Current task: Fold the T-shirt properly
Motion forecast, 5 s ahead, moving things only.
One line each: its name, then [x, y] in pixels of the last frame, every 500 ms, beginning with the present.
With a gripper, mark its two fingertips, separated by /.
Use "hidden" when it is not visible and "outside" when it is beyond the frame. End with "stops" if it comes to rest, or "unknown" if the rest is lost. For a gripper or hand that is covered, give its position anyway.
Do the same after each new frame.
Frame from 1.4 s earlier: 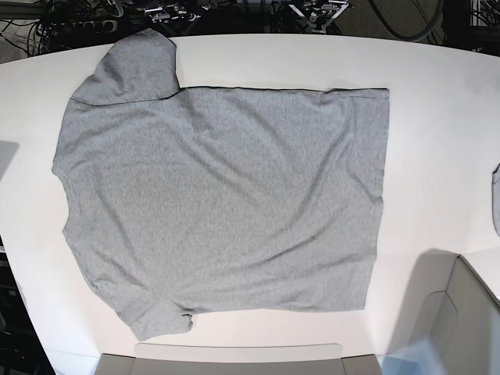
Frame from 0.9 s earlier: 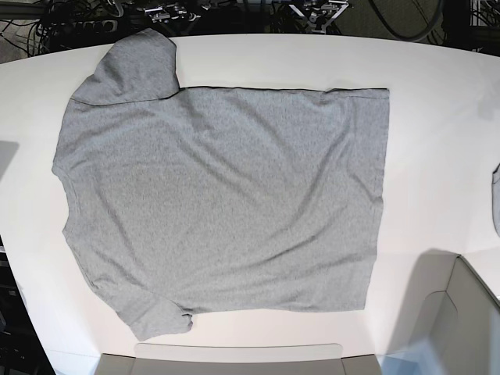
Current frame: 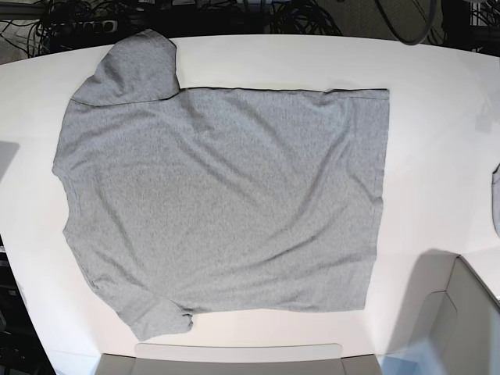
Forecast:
grey T-shirt: [215, 195] [215, 195] [215, 195] [215, 195] [215, 195] [215, 195] [215, 195] [215, 195] [219, 192] [235, 178] [243, 173]
robot's left gripper: outside [369, 9]/[362, 8] [369, 18]/[360, 17] [369, 19]/[360, 18] [370, 21]/[360, 20] [390, 80]/[378, 80] [406, 88]/[399, 92] [375, 91]/[368, 94] [370, 90]/[369, 91] [409, 79]/[408, 80] [420, 90]/[420, 90]
robot's right gripper: outside outside [106, 35]/[97, 31] [99, 53]/[91, 48] [110, 68]/[102, 62] [121, 70]/[113, 64] [121, 70]/[112, 64] [123, 69]/[114, 64] [134, 62]/[133, 62] [108, 58]/[108, 57] [110, 73]/[109, 73]

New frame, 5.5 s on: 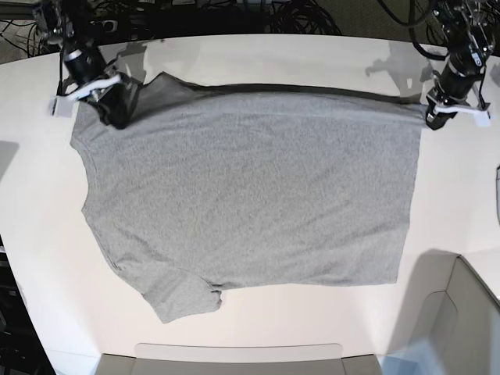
grey T-shirt: [244, 187] [244, 198] [244, 209] [242, 211] [242, 212] [242, 212] [242, 213] [240, 211] [241, 196] [245, 166] [250, 145]
robot's left gripper: [425, 121]/[424, 121] [423, 153]/[422, 154] [424, 167]/[423, 168] [409, 185]/[408, 186] [417, 188]/[416, 189] [425, 188]/[420, 192] [386, 171]/[386, 171] [385, 155]/[385, 155] [393, 127]/[392, 127] [397, 84]/[397, 84] [410, 59]/[409, 59]
robot's right gripper: [119, 122]/[118, 122] [106, 180]/[105, 180] [110, 193]/[108, 193] [109, 201]/[108, 201] [108, 204]/[107, 204] [112, 221]/[100, 218] [127, 183]/[126, 183] [118, 164]/[118, 164] [112, 139]/[112, 139] [117, 108]/[116, 108] [113, 95]/[112, 95]

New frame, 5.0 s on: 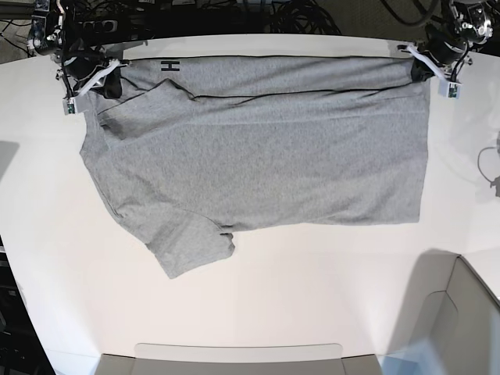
grey T-shirt: [250, 145] [250, 145] [250, 145] [251, 144] [255, 142] [258, 140] stops
robot's left gripper: [410, 59]/[409, 59] [425, 88]/[425, 88] [423, 120]/[423, 120] [415, 122]/[414, 122] [415, 122]/[415, 122] [415, 121]/[415, 121] [410, 122]/[409, 122] [405, 126]/[404, 126] [405, 126]/[404, 126] [421, 193]/[406, 193] [409, 207]/[396, 208]
robot's right gripper: [113, 95]/[112, 95] [92, 139]/[92, 139] [91, 221]/[90, 221] [110, 176]/[110, 176] [104, 206]/[92, 209] [125, 231]/[109, 232] [151, 228]/[136, 230] [162, 226]/[146, 229] [171, 224]/[156, 228] [169, 224]/[153, 227] [165, 223]/[150, 226]

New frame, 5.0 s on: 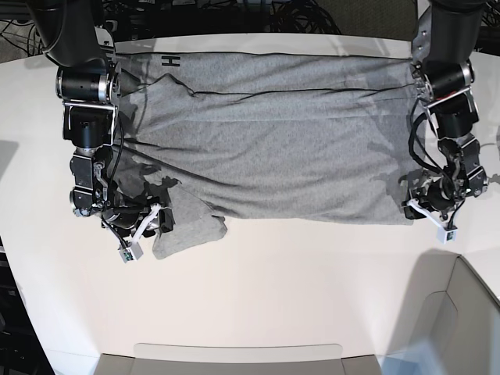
grey T-shirt: [261, 139] [260, 139] [259, 141] [261, 138] [260, 126] [257, 119] [254, 114] [253, 107] stops
robot's left gripper: [409, 207]/[396, 208] [389, 205]/[384, 204] [397, 204]/[396, 204] [413, 204]/[412, 203] [426, 167]/[425, 166] [428, 149]/[426, 149] [427, 139]/[425, 139] [426, 116]/[425, 115] [422, 107]/[420, 107] [431, 114]/[429, 113] [431, 98]/[428, 97]
robot's right gripper: [165, 223]/[150, 226] [162, 224]/[153, 226] [152, 251]/[151, 251] [156, 239]/[154, 239] [151, 211]/[149, 212] [125, 189]/[124, 189] [117, 181]/[115, 182] [122, 140]/[121, 140] [124, 126]/[123, 127] [117, 134]/[116, 134] [128, 116]/[127, 116]

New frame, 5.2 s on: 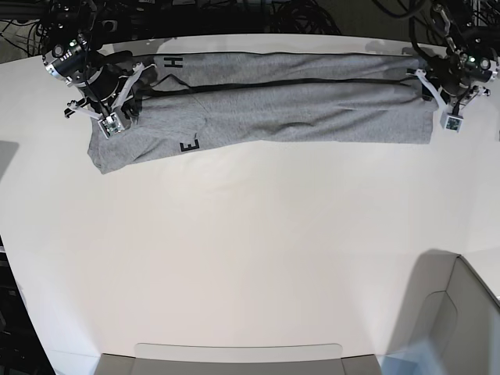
grey T-shirt: [255, 102] [255, 106] [254, 110] [255, 114] [259, 118] [259, 117] [259, 114] [252, 111] [233, 110] [227, 109] [227, 109]
robot's left gripper: [436, 95]/[422, 90] [428, 88]/[412, 83] [406, 103]/[393, 102] [397, 106]/[394, 106] [422, 118]/[419, 118] [423, 119]/[420, 119] [443, 117]/[440, 117] [388, 112]/[384, 111] [297, 118]/[294, 116] [270, 112]/[267, 109] [258, 120]/[248, 111]
robot's right gripper: [129, 115]/[128, 116] [129, 112]/[128, 112] [125, 113]/[123, 113] [128, 130]/[127, 130] [140, 124]/[128, 130] [113, 135]/[93, 139] [101, 143]/[81, 146] [103, 144]/[83, 146] [109, 139]/[90, 141] [111, 135]/[92, 137] [110, 135]/[91, 137]

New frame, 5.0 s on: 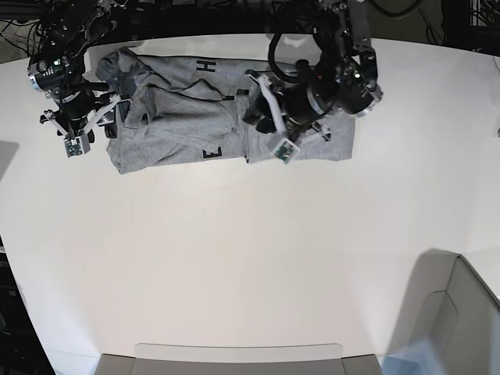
grey T-shirt: [227, 109] [227, 109] [227, 109] [209, 124] [191, 138] [181, 148] [205, 139] [224, 132] [234, 127] stops
robot's left gripper: [258, 120]/[248, 111] [324, 121]/[323, 120] [320, 107]/[319, 106] [319, 108]/[318, 107] [319, 103]/[318, 102] [322, 94]/[321, 94] [329, 92]/[327, 92] [331, 92]/[330, 91] [330, 92]/[329, 91] [333, 92]/[332, 91] [335, 88]/[333, 88]
robot's right gripper: [110, 135]/[91, 137] [129, 138]/[110, 143] [105, 122]/[91, 121] [142, 117]/[131, 117] [163, 122]/[161, 122] [96, 184]/[94, 184] [180, 175]/[178, 174] [208, 159]/[205, 158] [228, 148]/[226, 148] [276, 119]/[261, 133] [310, 149]/[294, 163]

